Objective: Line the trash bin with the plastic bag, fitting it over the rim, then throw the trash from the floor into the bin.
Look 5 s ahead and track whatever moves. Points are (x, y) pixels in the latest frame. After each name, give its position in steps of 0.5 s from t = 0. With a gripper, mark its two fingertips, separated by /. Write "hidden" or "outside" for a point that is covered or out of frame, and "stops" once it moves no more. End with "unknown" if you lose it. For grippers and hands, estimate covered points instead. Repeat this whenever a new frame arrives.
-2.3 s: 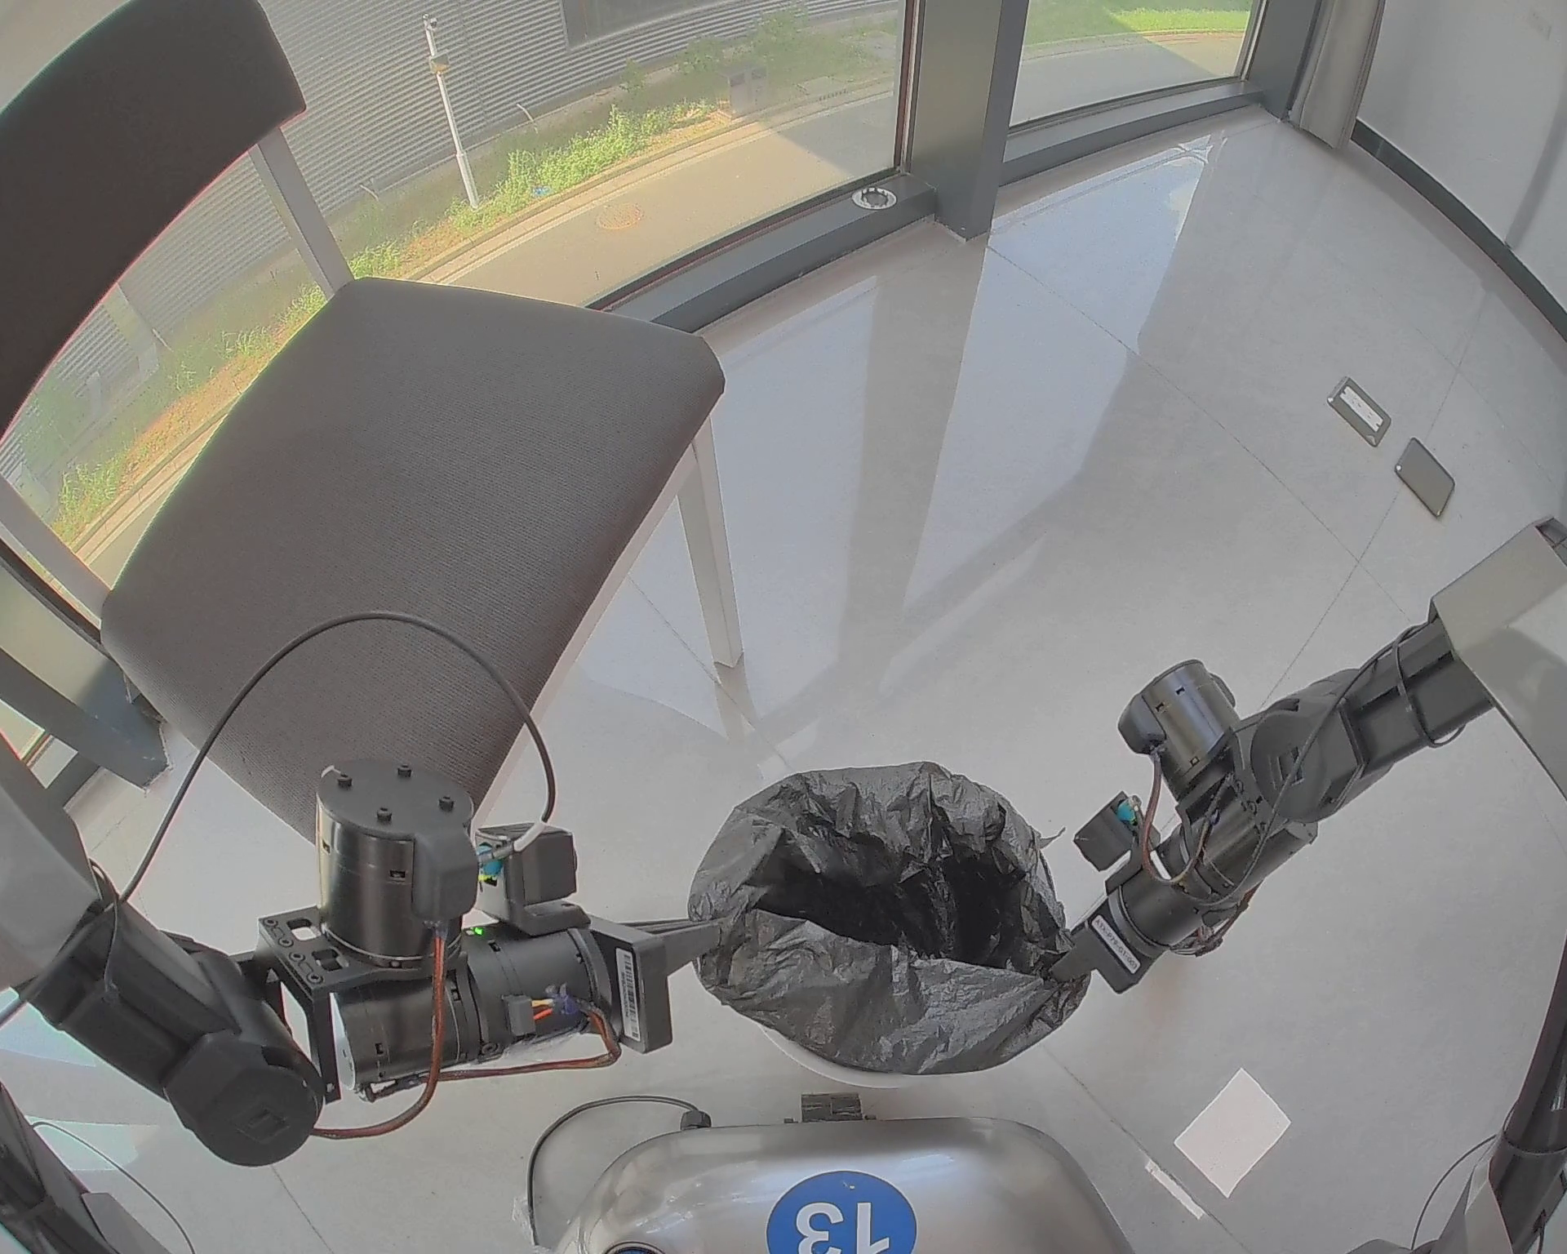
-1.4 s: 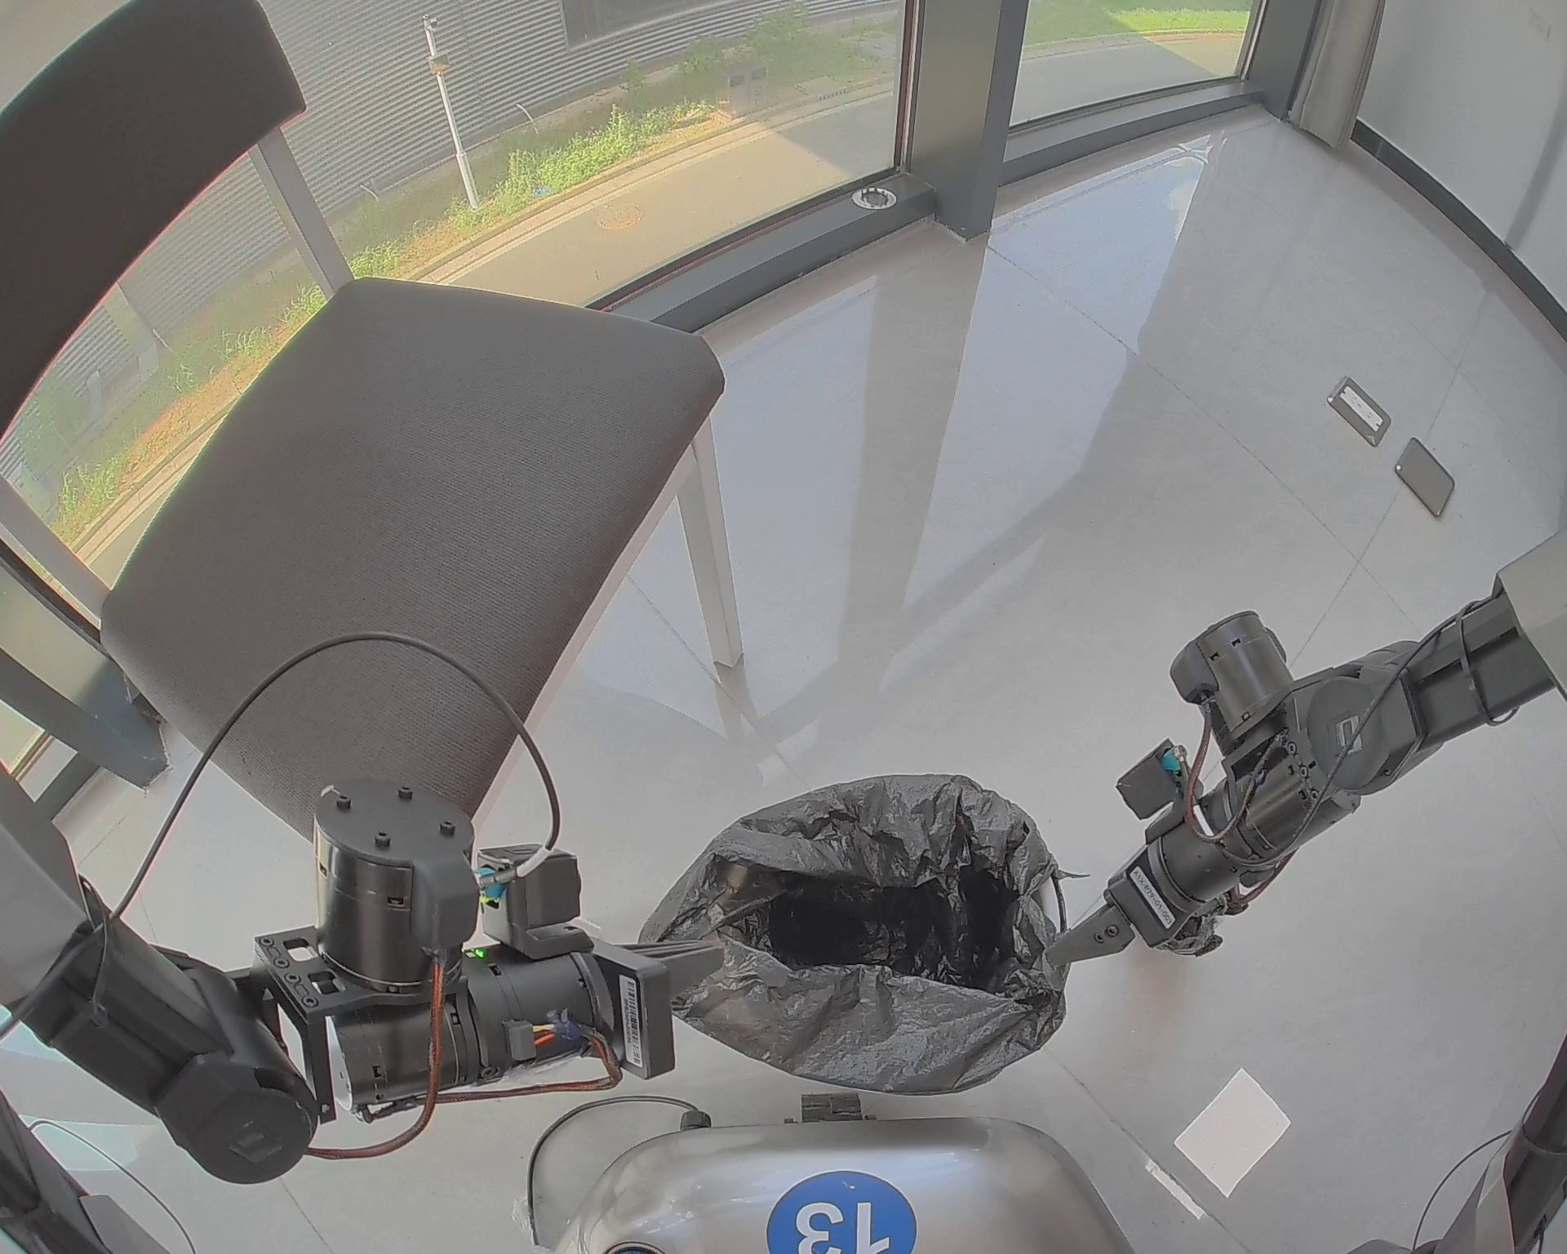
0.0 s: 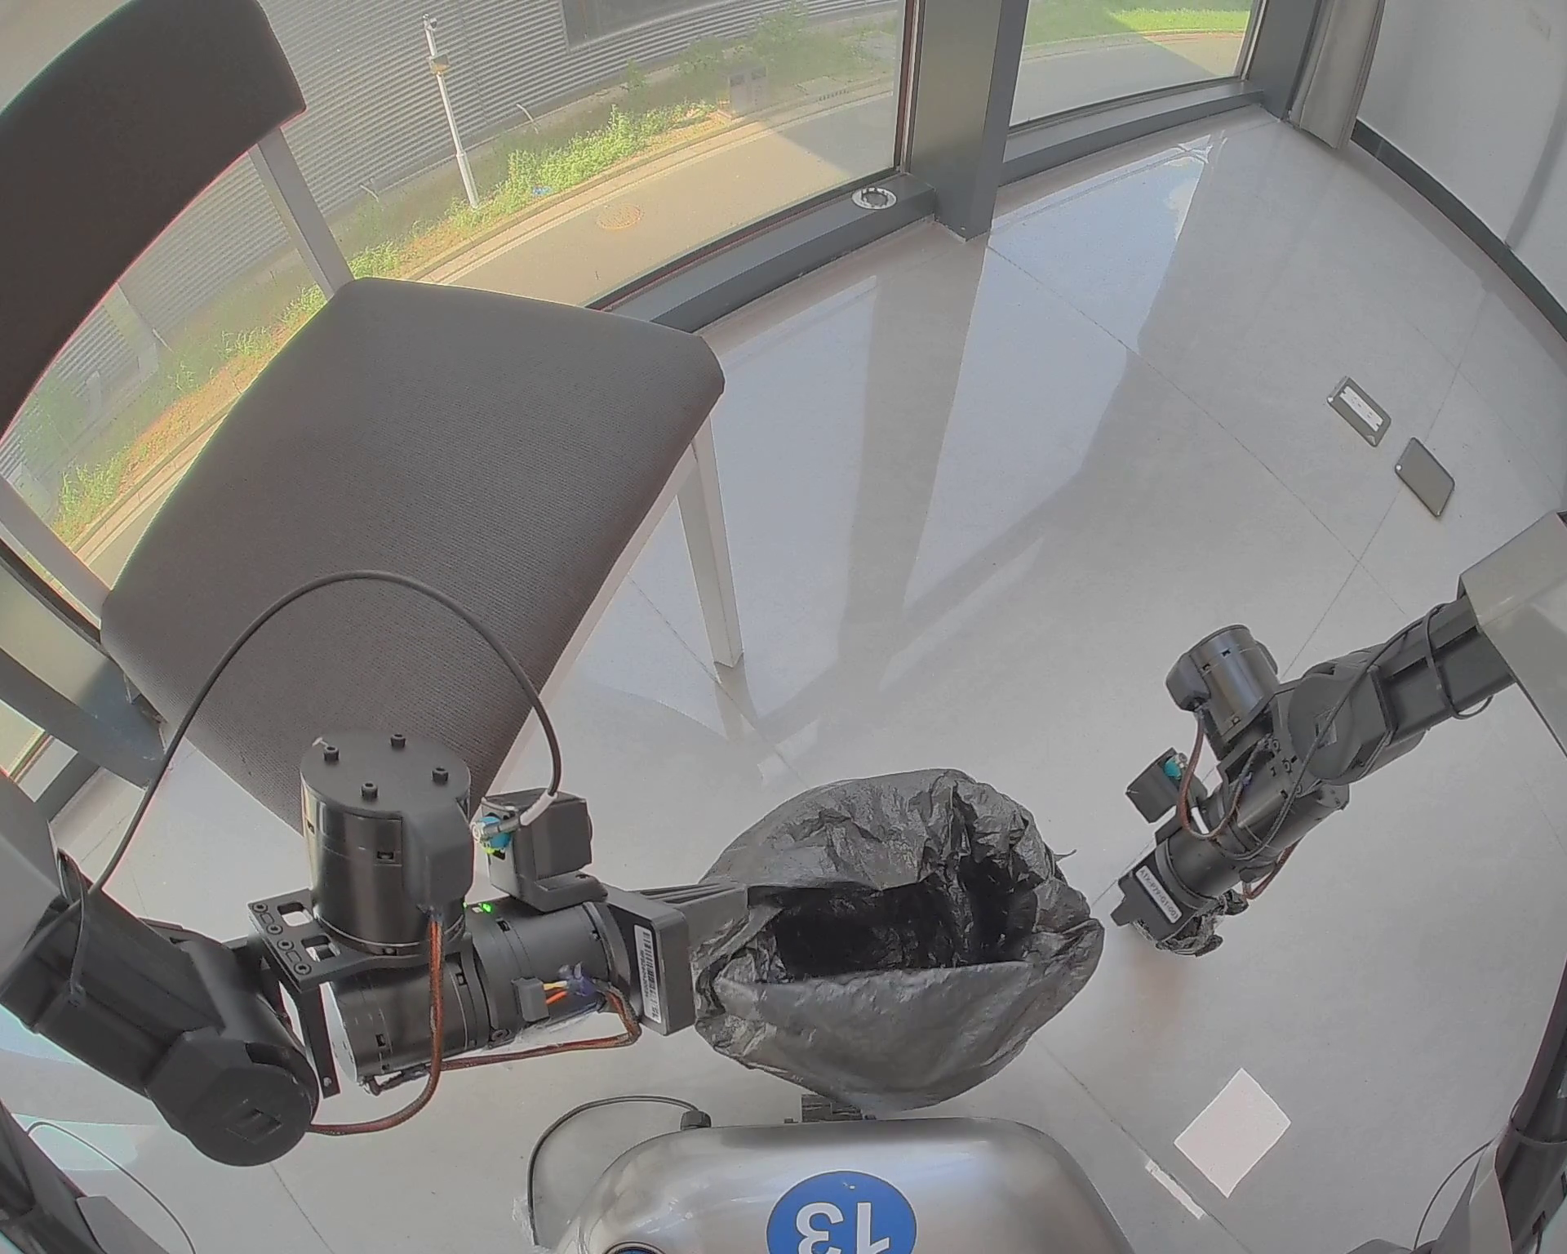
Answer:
black plastic bin liner: (894, 938) (886, 936) (885, 936) (886, 942) (894, 973) (908, 976) (886, 979) stops
robot's left gripper: (737, 903)/(744, 905) (734, 896)/(741, 899) (734, 891)/(741, 893) (734, 888)/(742, 891) (734, 887)/(742, 889) (733, 886)/(740, 888) (733, 886)/(740, 888) (729, 882)/(736, 884) (717, 833)/(724, 835) (730, 797)/(738, 800) (728, 795)/(736, 797)
robot's right gripper: (1116, 918)/(1121, 915) (1139, 904)/(1144, 899) (1056, 943)/(1129, 868) (1029, 970)/(1100, 895) (1058, 936)/(1064, 931) (1078, 922)/(1084, 917) (1055, 929)/(1107, 887) (1074, 921)/(1153, 866) (1162, 914)/(1236, 855) (1163, 929)/(1235, 873) (1151, 874)/(1227, 823)

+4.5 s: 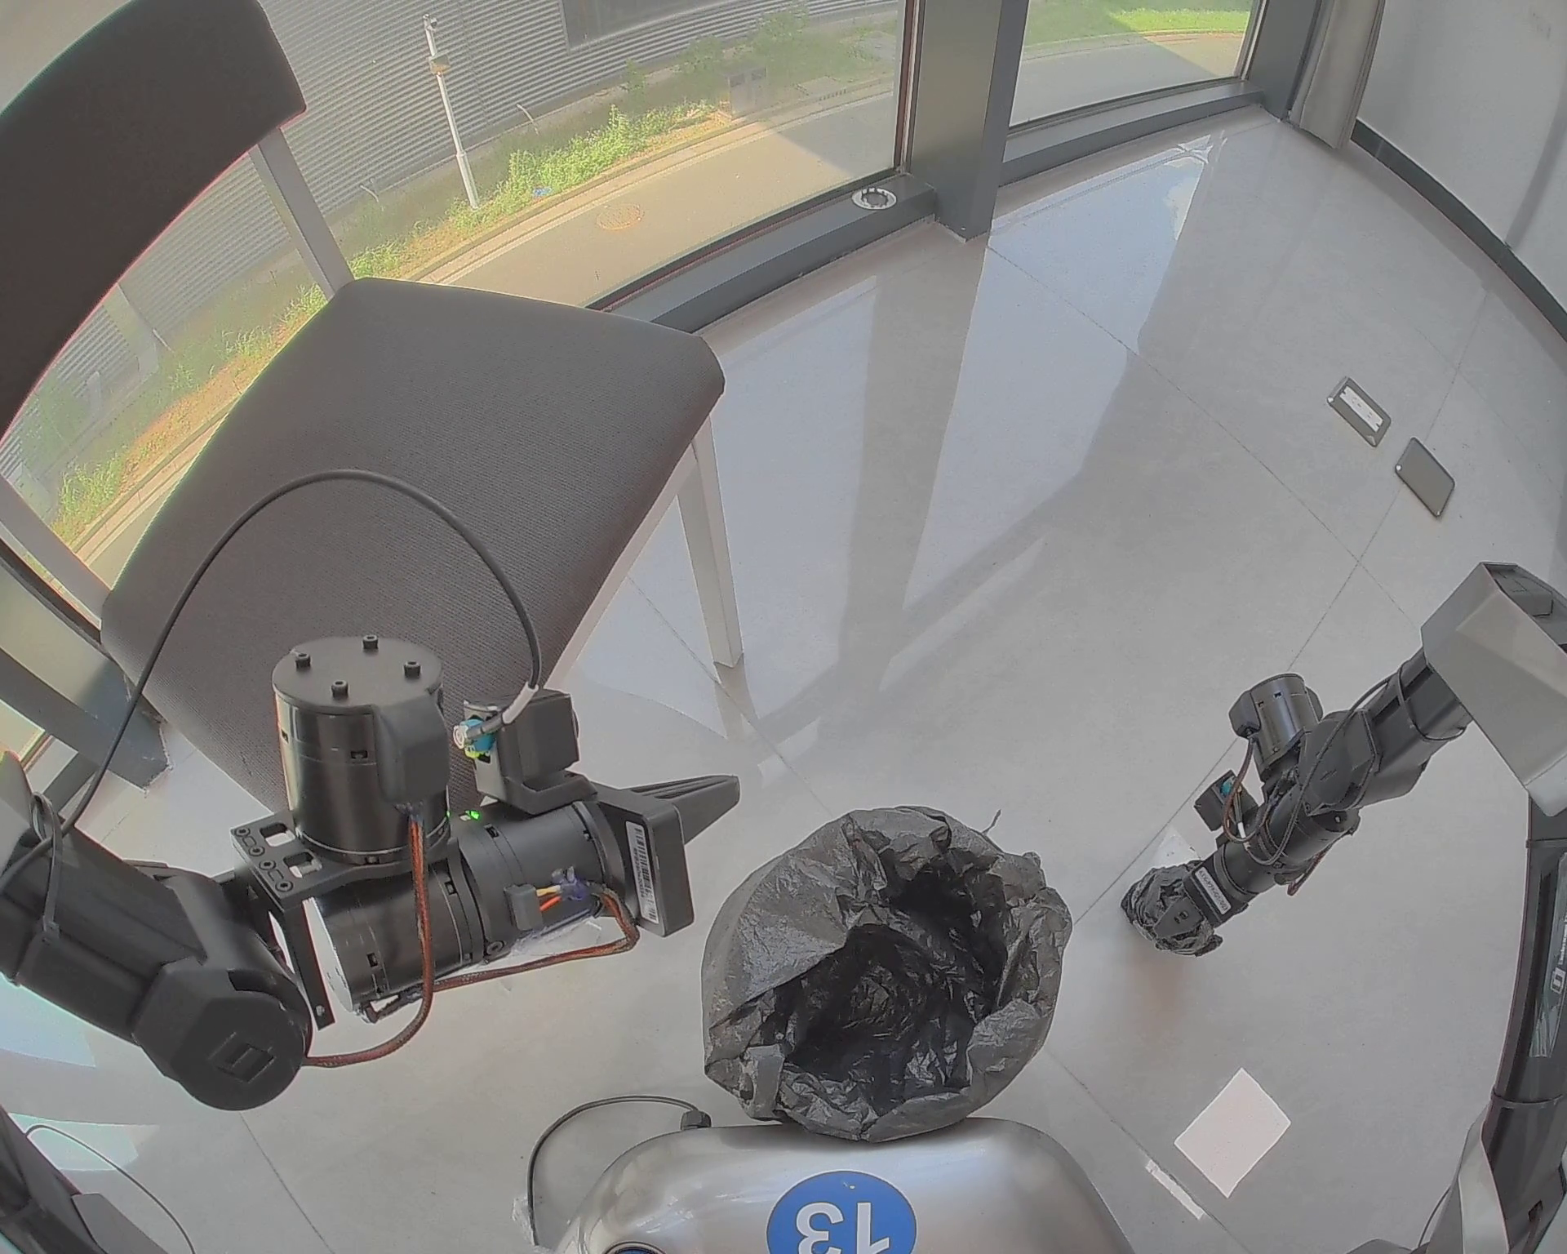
crumpled black and white trash bundle: (1180, 896) (1180, 896) (1180, 896) (1180, 896) (1180, 896) (1180, 896) (1179, 897) (1177, 898) (1176, 899) (1181, 875) (1189, 752)
robot's left gripper: (730, 797)/(738, 800) (728, 795)/(736, 797) (723, 800)/(731, 802) (721, 809)/(728, 811) (714, 812)/(721, 814) (713, 803)/(720, 805) (713, 798)/(720, 800) (712, 796)/(720, 798) (711, 796)/(718, 798) (706, 803)/(714, 805) (682, 823)/(690, 825)
robot's right gripper: (1163, 929)/(1235, 873) (1151, 874)/(1227, 823) (1162, 806)/(1239, 759) (1148, 842)/(1223, 795) (1149, 889)/(1223, 842) (1151, 916)/(1224, 867) (1151, 916)/(1224, 868) (1188, 904)/(1192, 902) (1198, 903)/(1202, 900) (1214, 884)/(1218, 881) (1257, 750)/(1262, 746)

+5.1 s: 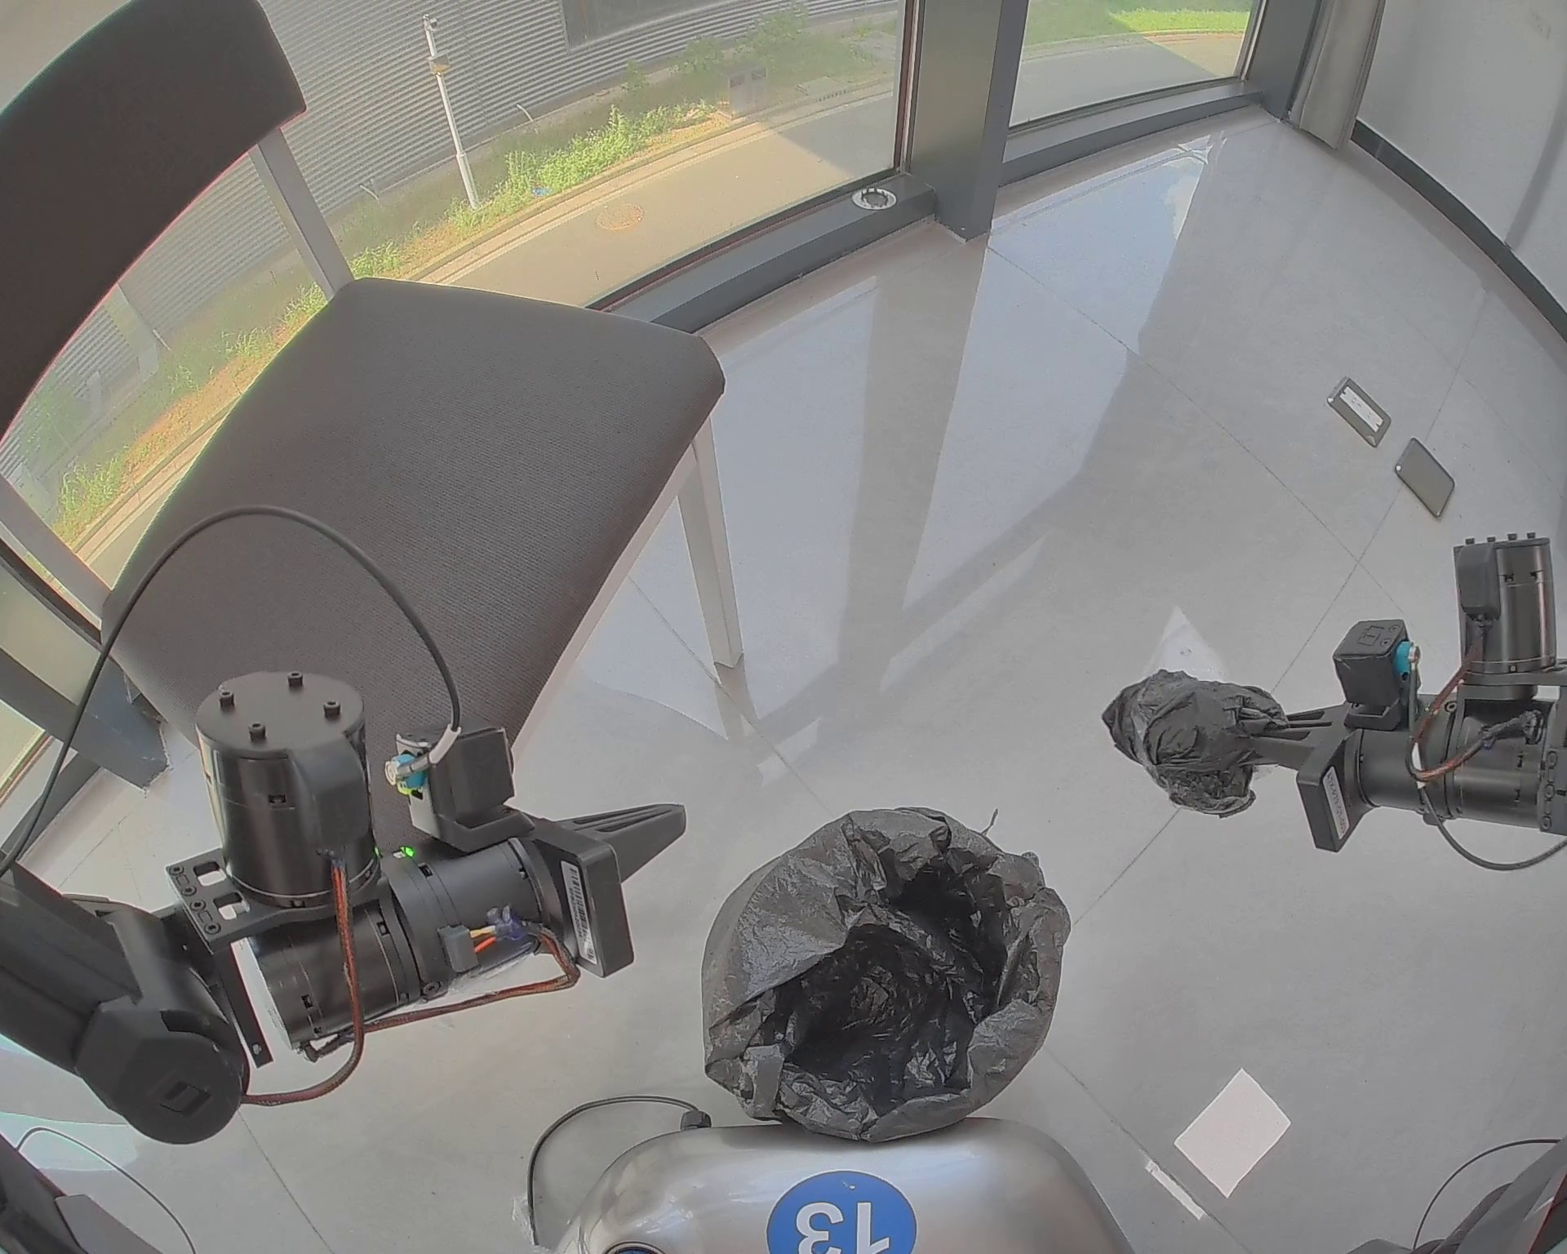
crumpled black and white trash bundle: (1190, 723) (1074, 825) (957, 928) (927, 954) (899, 960) (884, 990) stops
robot's left gripper: (677, 826)/(684, 828) (657, 810)/(665, 813) (613, 747)/(621, 749) (543, 701)/(550, 703) (477, 703)/(484, 704) (448, 697)/(455, 698) (407, 706)/(413, 707) (197, 799)/(203, 802) outside outside outside
robot's right gripper: (1256, 739)/(1261, 734) (1158, 810)/(1162, 803) (1026, 941)/(1030, 933) (964, 973)/(967, 966) (895, 1015)/(933, 948) (904, 997)/(983, 889) (1129, 846)/(1238, 753) (1487, 821)/outside outside (1529, 1030)/outside (1474, 1063)/(1555, 997)

